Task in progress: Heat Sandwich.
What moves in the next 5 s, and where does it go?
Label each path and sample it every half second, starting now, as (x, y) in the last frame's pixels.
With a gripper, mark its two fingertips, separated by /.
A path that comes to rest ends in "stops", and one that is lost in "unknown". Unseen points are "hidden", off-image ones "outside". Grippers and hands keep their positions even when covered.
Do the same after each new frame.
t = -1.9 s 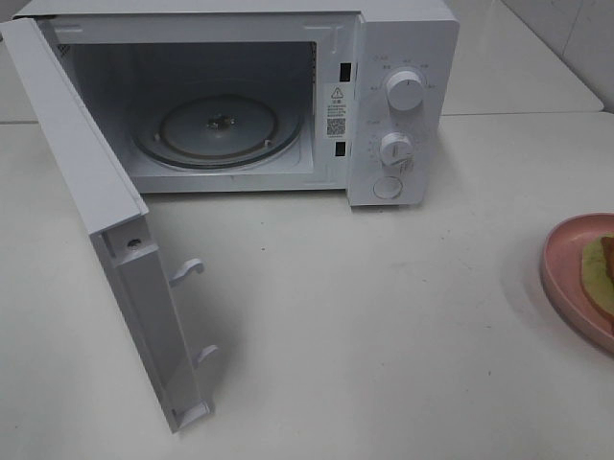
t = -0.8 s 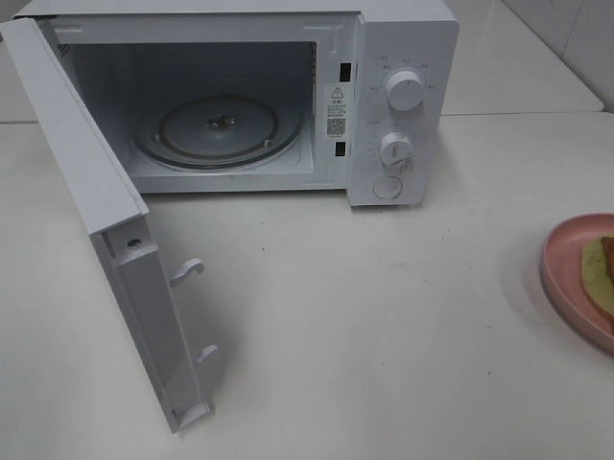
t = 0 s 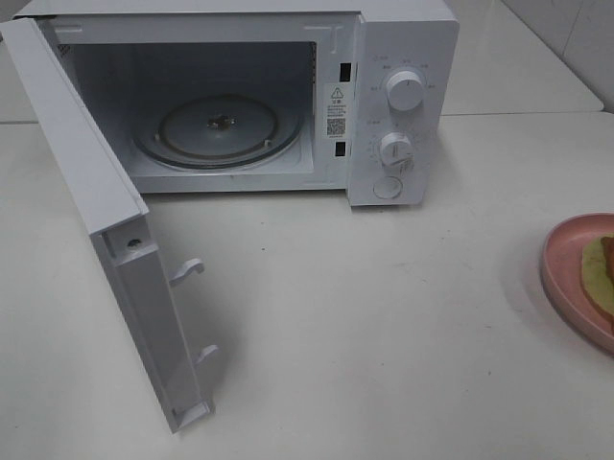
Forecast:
white microwave door: (100, 207) (100, 207) (100, 207) (100, 207) (100, 207) (100, 207) (118, 195) (192, 143) (196, 121) (196, 116) (196, 116)
black robot gripper: outside outside outside outside outside outside (62, 151)/(79, 210) (153, 135)/(177, 183) (237, 112)/(272, 155) (305, 113)/(339, 153) (322, 111)/(355, 147)

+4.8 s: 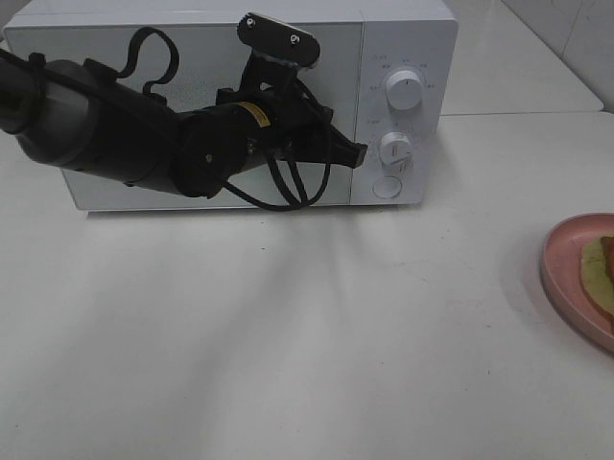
black robot gripper: (331, 116)/(365, 154) (308, 104)/(341, 136) (304, 154)/(323, 190) (207, 150)/(221, 203) outside outside outside outside outside outside outside

